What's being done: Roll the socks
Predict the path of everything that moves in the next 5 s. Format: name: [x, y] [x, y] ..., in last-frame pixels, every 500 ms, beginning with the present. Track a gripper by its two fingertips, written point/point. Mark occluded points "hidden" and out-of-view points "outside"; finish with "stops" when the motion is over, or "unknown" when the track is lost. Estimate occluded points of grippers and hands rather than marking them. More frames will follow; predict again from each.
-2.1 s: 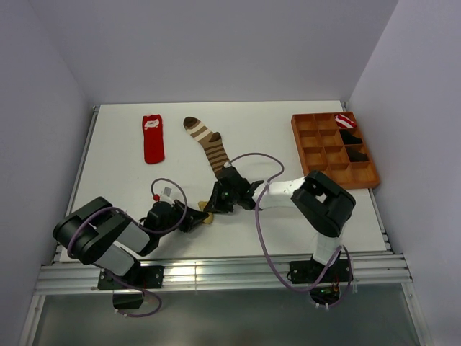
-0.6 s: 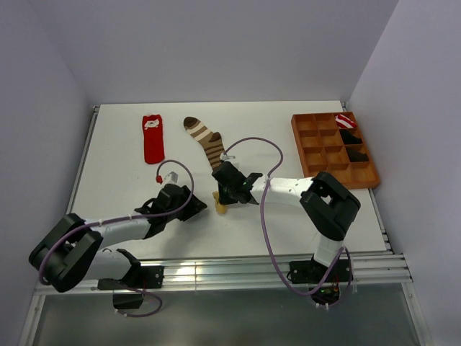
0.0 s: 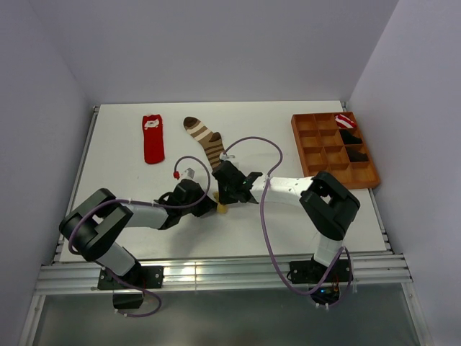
yellow sock: [220, 203] [220, 203] [220, 202] [220, 202] [218, 203] [216, 205] [215, 205] [215, 205] [219, 203] [245, 184] [299, 145]
robot's left gripper: [217, 205]/[217, 205] [217, 205]/[217, 205] [213, 207]/[214, 207] [216, 212]/[222, 212] [214, 211]/[224, 211] [220, 213]/[221, 213] [214, 214]/[214, 214] [213, 213]/[213, 213] [211, 213]/[214, 212] [197, 201]/[213, 194] [153, 155]/[175, 144]
robot's right gripper: [222, 199]/[223, 199] [219, 200]/[223, 200] [222, 201]/[224, 200] [221, 202]/[223, 202] [219, 204]/[221, 203] [217, 204]/[219, 204] [210, 206]/[219, 206] [207, 206]/[217, 204] [212, 205]/[212, 205] [242, 187]/[244, 187] [303, 131]/[305, 132]

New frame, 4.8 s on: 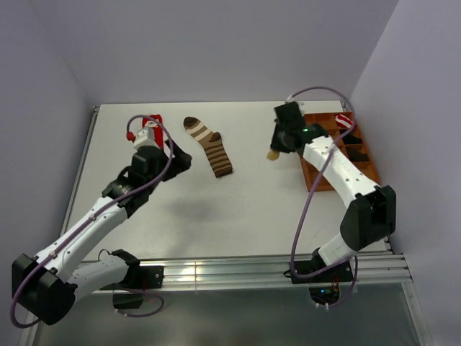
yellow sock: [275, 151] [335, 139] [345, 152] [354, 169] [350, 169] [342, 172] [339, 174] stops
robot's left gripper: [170, 167]/[190, 157] [136, 151]/[160, 141] [130, 157]/[154, 147] stops
robot's right gripper: [275, 147]/[277, 148] [342, 136]/[343, 138] [350, 150]/[352, 152] [361, 170]/[362, 172] [355, 167]/[356, 169] [342, 164]/[344, 166] [344, 173]/[346, 174] [341, 178]/[343, 179] [337, 178]/[343, 181] [337, 172]/[346, 179] [340, 170]/[346, 175]

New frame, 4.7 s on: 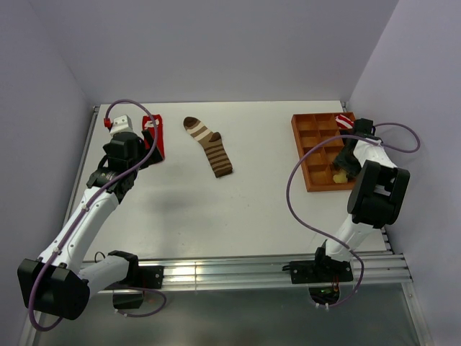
brown striped sock: [210, 146] [210, 146] [210, 146] [210, 146] [210, 146] [210, 146] [208, 162] [204, 182] [202, 194] [203, 191] [228, 178]
robot's left gripper: [132, 159]/[156, 150] [131, 158]/[156, 149] [132, 158]/[156, 149] [133, 159]/[157, 151] [128, 157]/[153, 149] [126, 156]/[151, 148] [125, 156]/[150, 148] [116, 154]/[141, 144] stops
robot's right gripper: [338, 169]/[348, 176] [338, 175]/[344, 179] [338, 167]/[350, 178] [317, 139]/[328, 146] [238, 139]/[248, 139] [217, 161]/[225, 159] [219, 175]/[223, 174] [199, 213]/[206, 209] [202, 171]/[208, 167] [209, 175]/[213, 172] [240, 167]/[248, 165]

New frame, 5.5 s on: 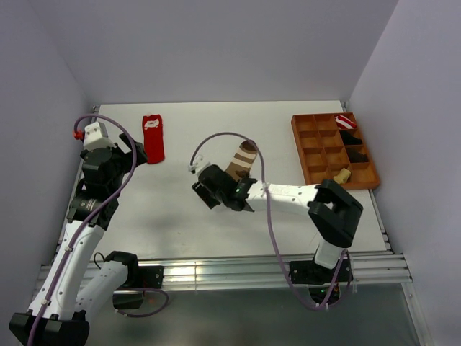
brown striped sock: [233, 171] [233, 171] [232, 172] [230, 174] [229, 176] [228, 177] [228, 178] [228, 179] [229, 180] [231, 180] [232, 181]
robot's left gripper: [116, 155]/[140, 144] [116, 155]/[140, 144] [116, 155]/[140, 144] [117, 155]/[141, 144] [134, 162]/[155, 152] [165, 196]/[181, 186] [181, 210]/[191, 202] [189, 206]/[195, 200] [195, 198]/[199, 194] [199, 195]/[199, 195] [199, 195]/[199, 195]
robot's right gripper: [207, 196]/[217, 187] [207, 207]/[215, 198] [207, 203]/[212, 197] [209, 201]/[209, 201] [203, 201]/[203, 201] [207, 204]/[207, 204] [208, 204]/[208, 204] [205, 205]/[205, 205] [204, 205]/[204, 205] [204, 205]/[205, 205] [207, 203]/[211, 203]

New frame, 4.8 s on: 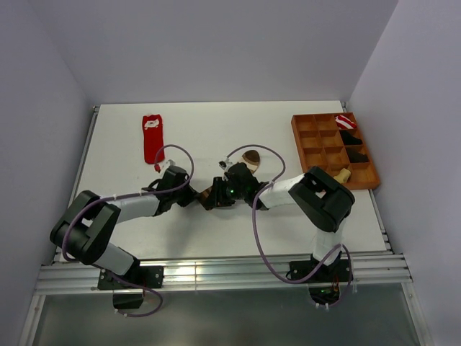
robot's left gripper: [199, 195]/[199, 195] [200, 195]/[200, 195] [201, 195]/[201, 195] [187, 205]/[197, 198] [190, 208]/[197, 202] [200, 200]/[202, 198] stops
robot's right gripper: [205, 204]/[209, 203] [206, 205]/[210, 205] [207, 203]/[207, 203] [213, 204]/[213, 204] [213, 205]/[213, 205] [212, 205]/[212, 205] [212, 203]/[216, 203] [209, 201]/[215, 198] [208, 212]/[215, 206] [205, 211]/[211, 206] [208, 207]/[208, 207]

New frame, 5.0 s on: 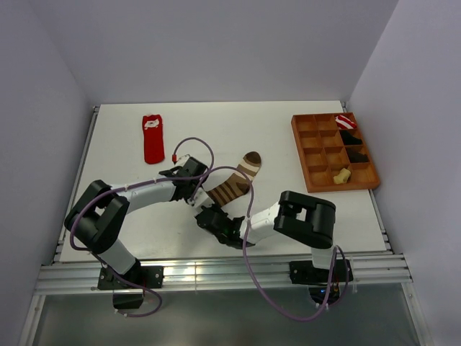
robot's left gripper: [202, 198]/[202, 198] [189, 200]/[198, 195] [187, 203]/[197, 193] [197, 207]/[206, 199] [206, 201]/[208, 199] [205, 199]/[205, 199] [204, 199]/[204, 199] [204, 200]/[204, 200] [204, 199]/[204, 199] [195, 201]/[202, 197] [193, 203]/[205, 194]
robot's right gripper: [208, 207]/[208, 207] [206, 210]/[206, 210] [211, 208]/[211, 208] [215, 208]/[215, 208] [215, 208]/[215, 208] [219, 203]/[222, 203] [208, 209]/[215, 204] [207, 211]/[213, 206] [210, 208]/[210, 208] [217, 206]/[217, 206] [217, 205]/[217, 205]

